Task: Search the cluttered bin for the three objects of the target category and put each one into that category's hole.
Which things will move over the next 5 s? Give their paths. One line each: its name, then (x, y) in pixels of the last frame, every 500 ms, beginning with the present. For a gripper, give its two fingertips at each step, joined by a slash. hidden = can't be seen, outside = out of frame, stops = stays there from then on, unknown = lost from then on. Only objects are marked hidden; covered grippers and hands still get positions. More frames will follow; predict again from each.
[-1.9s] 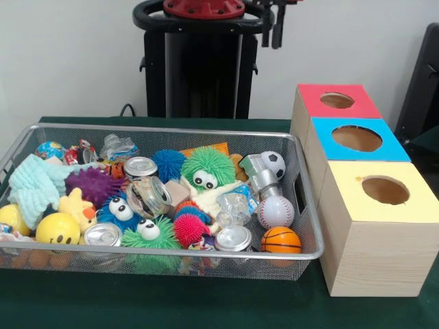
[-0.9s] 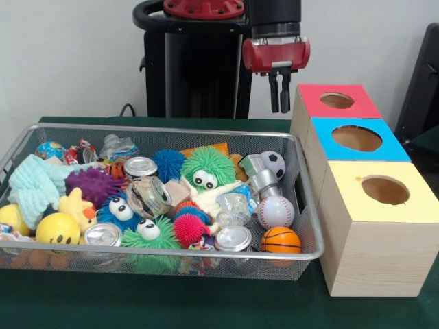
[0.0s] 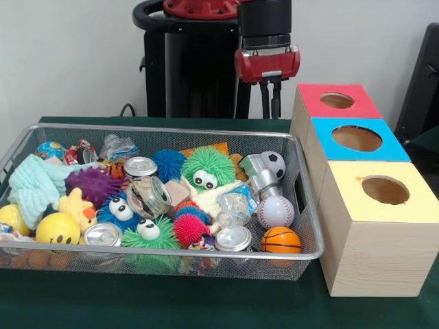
gripper: (271, 117)/(271, 117) (287, 113)/(266, 117) (301, 122)/(279, 126) (300, 137)/(278, 142) (287, 149)/(265, 155) (291, 150)/(269, 158) (293, 151)/(271, 158) (262, 156)/(241, 161) (231, 153)/(211, 155) (208, 168)/(186, 168) (207, 177)/(184, 176)

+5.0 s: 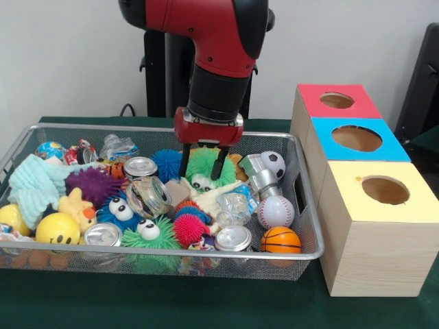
gripper: (207, 177)/(184, 176) (217, 176)/(193, 175) (230, 165)/(206, 164) (230, 170)/(204, 168) (226, 179)/(200, 178) (240, 186)/(214, 184) (248, 184)/(222, 182) (241, 180)/(217, 177) (249, 184)/(225, 181) (256, 186)/(232, 183) (246, 188)/(222, 184)

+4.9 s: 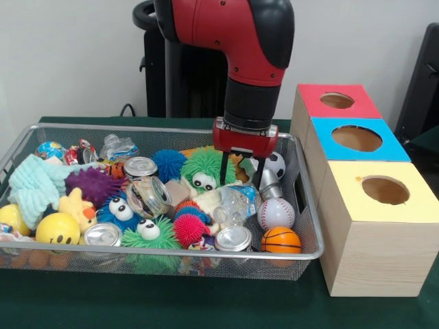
crushed clear plastic bottle with blue label: (237, 205) (236, 205) (236, 205) (236, 205) (233, 207) (225, 209) stops
gripper: (248, 187)/(225, 184) (242, 189)/(218, 185) (246, 191)/(222, 187) (250, 184)/(226, 180) (250, 187)/(226, 183) (245, 190)/(220, 186) (241, 194)/(216, 190) (244, 194)/(219, 191) (247, 197)/(222, 194) stops

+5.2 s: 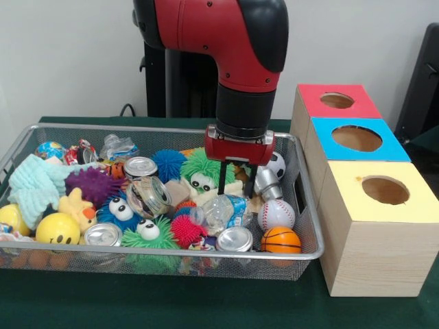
crushed clear plastic bottle with blue label: (222, 212) (217, 211) (217, 211) (220, 211) (225, 212) (231, 212) stops
gripper: (246, 197)/(221, 194) (231, 196)/(231, 196) (232, 197)/(232, 197) (235, 197)/(235, 197) (240, 178)/(240, 178) (255, 148)/(255, 148) (257, 144)/(253, 144) (261, 145)/(233, 143) (258, 157)/(231, 155) (257, 180)/(230, 179) (244, 189)/(218, 187)

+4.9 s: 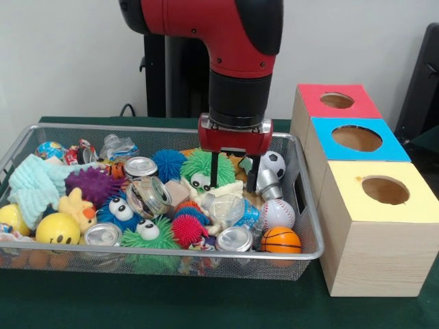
crushed clear plastic bottle with blue label: (233, 212) (233, 212) (233, 212) (235, 213) (236, 213) (236, 212) (236, 212) (234, 208) (228, 195) (240, 198) (242, 199)
gripper: (244, 189)/(218, 187) (231, 190)/(204, 188) (233, 195)/(207, 194) (235, 201)/(208, 200) (237, 202)/(210, 202) (230, 202)/(214, 202) (231, 202)/(215, 202) (231, 201)/(215, 201) (234, 177)/(234, 177) (237, 153)/(237, 153) (236, 147)/(236, 147)

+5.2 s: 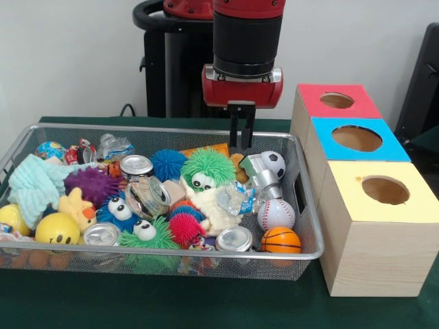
gripper: (236, 146)/(236, 146) (250, 147)/(224, 147) (269, 152)/(241, 152) (276, 164)/(248, 164) (249, 164)/(222, 163) (216, 148)/(190, 144) (207, 142)/(183, 137) (210, 143)/(185, 137) (210, 142)/(186, 135) (218, 144)/(194, 137) (223, 147)/(199, 140)

